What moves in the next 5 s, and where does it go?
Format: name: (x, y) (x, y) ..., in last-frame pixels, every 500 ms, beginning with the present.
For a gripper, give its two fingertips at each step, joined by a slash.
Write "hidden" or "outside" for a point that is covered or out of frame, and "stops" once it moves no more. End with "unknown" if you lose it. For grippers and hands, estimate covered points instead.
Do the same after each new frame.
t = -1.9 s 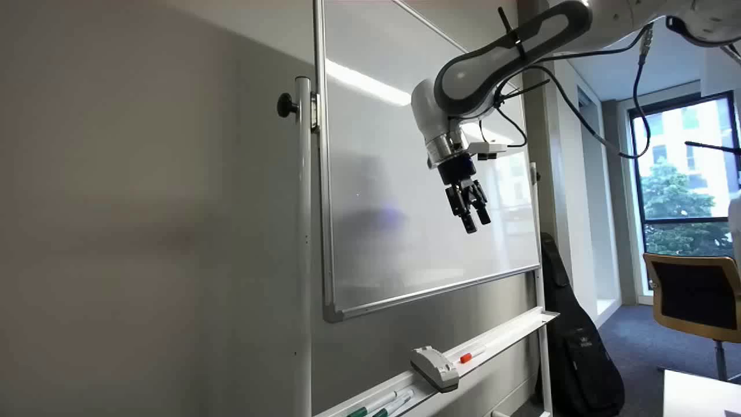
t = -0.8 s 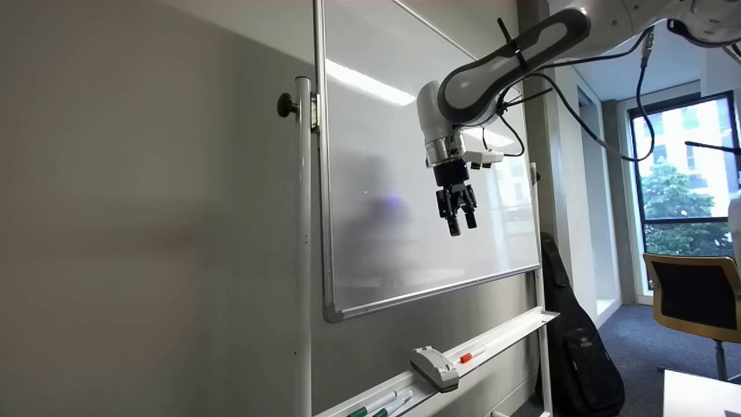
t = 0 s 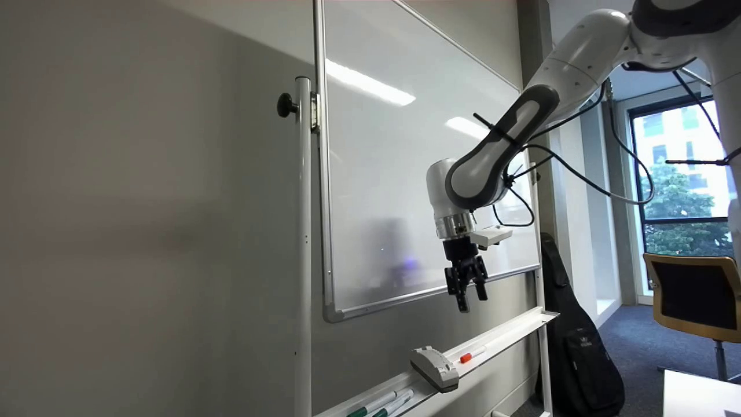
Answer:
gripper: (482, 300)/(465, 312) (480, 298)/(463, 309) (482, 330)/(466, 343) (468, 359)/(453, 372) (461, 356)/(441, 367) (462, 359)/(440, 369) (456, 360)/(433, 370) (456, 360)/(431, 370) (458, 359)/(433, 371) (463, 373)/(438, 387) (466, 383)/(442, 398)

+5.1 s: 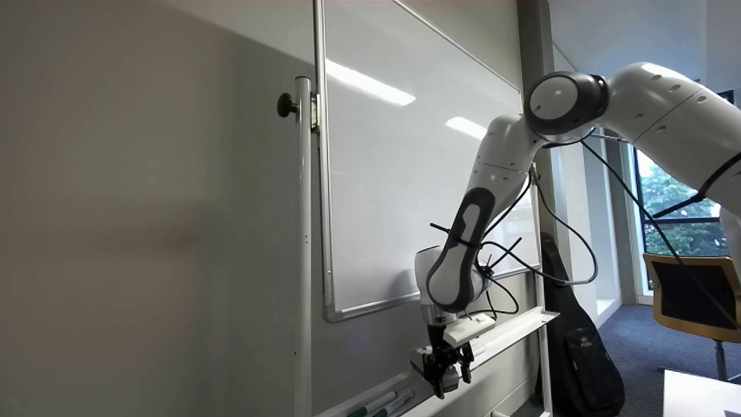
grey whiteboard eraser: (435, 368) (435, 368) (435, 368) (438, 369) (441, 369) (449, 358) (462, 333) (475, 312) (485, 311) (501, 310) (505, 312)
gripper: (466, 382)/(442, 397) (457, 377)/(433, 390) (456, 370)/(433, 383) (451, 369)/(434, 380) (451, 371)/(436, 381) (468, 366)/(454, 378) (479, 333)/(468, 345) (490, 309)/(479, 321) (500, 307)/(488, 318) (516, 308)/(502, 319) (522, 310)/(507, 318)

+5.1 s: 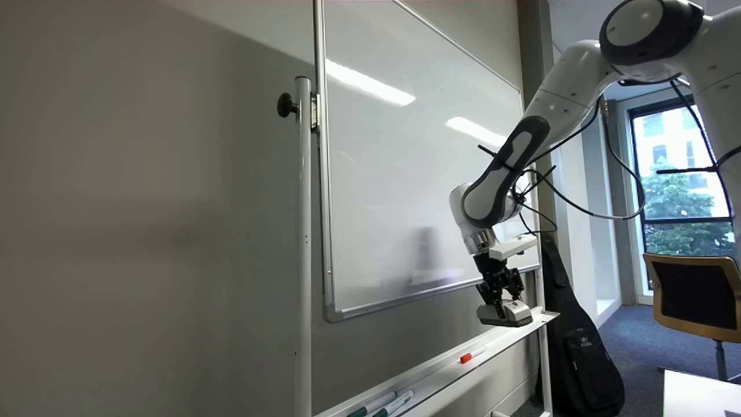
grey whiteboard eraser: (505, 313) (485, 329) (469, 343) (465, 350) (460, 352) (454, 353) (450, 357) (447, 361) (445, 359) stops
gripper: (520, 311)/(506, 320) (501, 327)/(490, 337) (481, 341)/(470, 352) (480, 348)/(468, 359) (476, 350)/(462, 361) (469, 352)/(455, 363) (465, 357)/(451, 367) (464, 360)/(451, 370) (464, 360)/(452, 370) (460, 357)/(448, 368) (453, 355)/(441, 365)

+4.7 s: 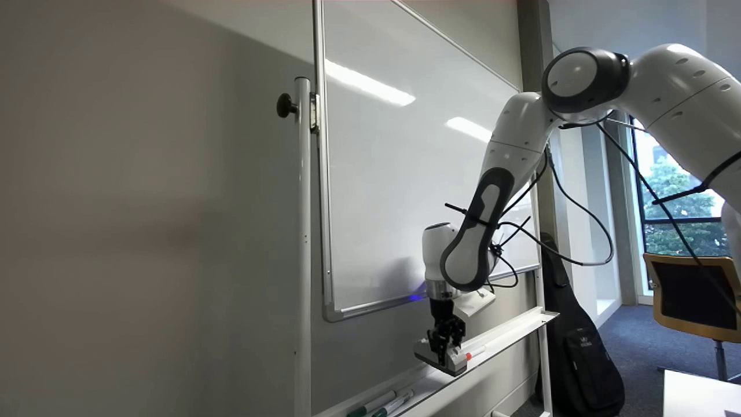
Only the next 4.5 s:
gripper: (456, 355)/(444, 366) (454, 356)/(442, 366) (458, 363)/(446, 374) (459, 362)/(445, 375) (459, 362)/(445, 375) (465, 360)/(447, 377) (478, 356)/(462, 375) (488, 325)/(472, 342) (498, 298)/(482, 313) (499, 300)/(484, 314)

